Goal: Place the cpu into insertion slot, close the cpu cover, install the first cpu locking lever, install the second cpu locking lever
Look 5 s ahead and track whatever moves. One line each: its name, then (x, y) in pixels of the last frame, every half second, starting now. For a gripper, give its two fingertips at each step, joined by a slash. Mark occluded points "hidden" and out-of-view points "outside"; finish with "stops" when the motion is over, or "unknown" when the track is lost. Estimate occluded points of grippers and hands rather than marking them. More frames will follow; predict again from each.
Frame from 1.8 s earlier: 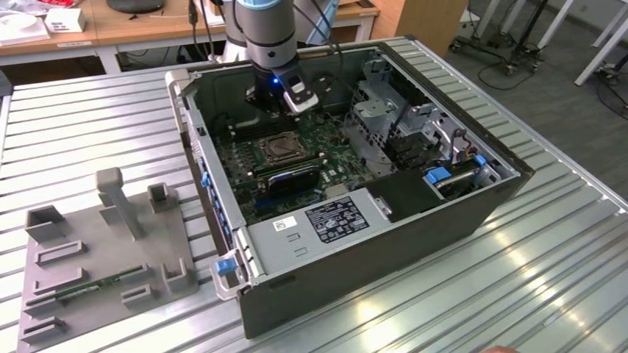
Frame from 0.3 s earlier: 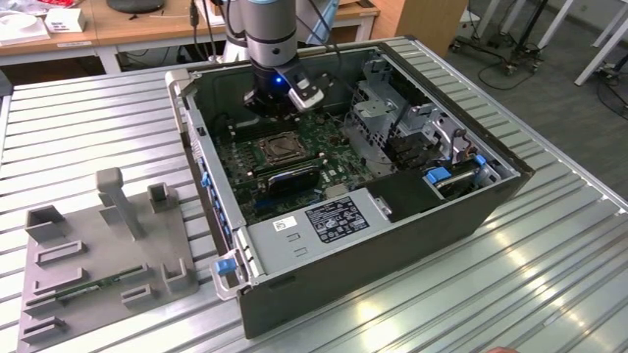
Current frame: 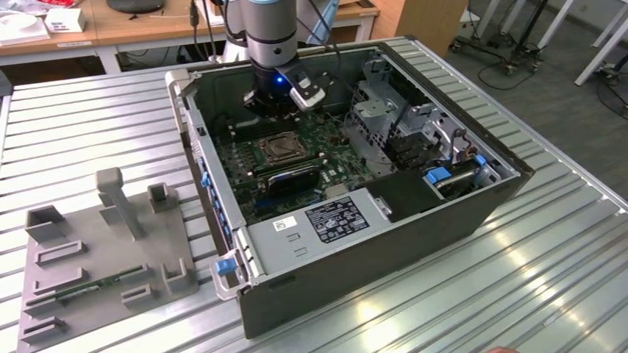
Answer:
gripper: (280, 126)/(280, 126) (279, 125)/(279, 125) (277, 127)/(277, 127) (276, 133)/(276, 133) (277, 138)/(276, 138) (277, 141)/(276, 141) (277, 141)/(276, 141) (279, 139)/(279, 139) (285, 138)/(285, 138) stops

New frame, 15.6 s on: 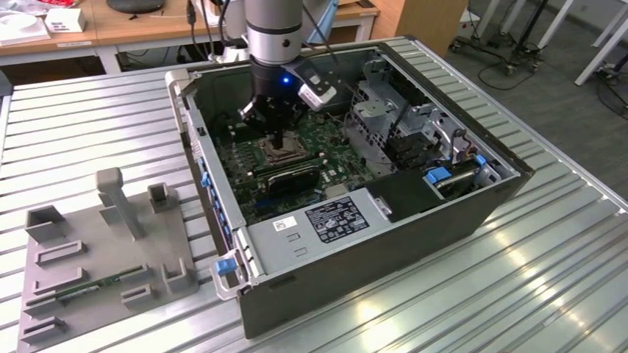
gripper: (278, 146)/(277, 146) (275, 148)/(275, 148) (275, 151)/(274, 151) (273, 154)/(273, 154) (271, 156)/(271, 156) (271, 160)/(271, 160) stops

